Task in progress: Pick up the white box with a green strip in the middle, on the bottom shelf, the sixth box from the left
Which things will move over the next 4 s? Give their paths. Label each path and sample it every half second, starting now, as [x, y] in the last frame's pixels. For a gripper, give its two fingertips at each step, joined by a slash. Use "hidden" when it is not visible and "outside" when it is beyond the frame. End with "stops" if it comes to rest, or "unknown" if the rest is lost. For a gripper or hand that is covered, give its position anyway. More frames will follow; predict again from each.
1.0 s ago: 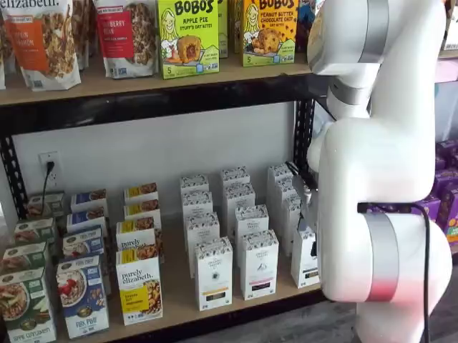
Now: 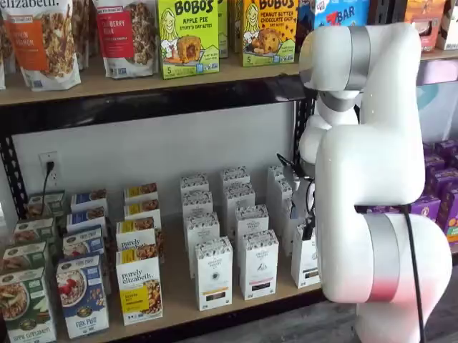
white box with green strip: [310, 257] [310, 257] [310, 257] [310, 257] [310, 257] [310, 257] [311, 260] [312, 271] [314, 278]
robot gripper: [306, 239]/[335, 234] [307, 243]/[335, 238] [308, 246]/[335, 241] [309, 249]/[336, 244] [309, 249]/[333, 244] [309, 249]/[331, 245] [309, 252]/[330, 247] [310, 263]/[332, 258] [312, 268]/[334, 263]

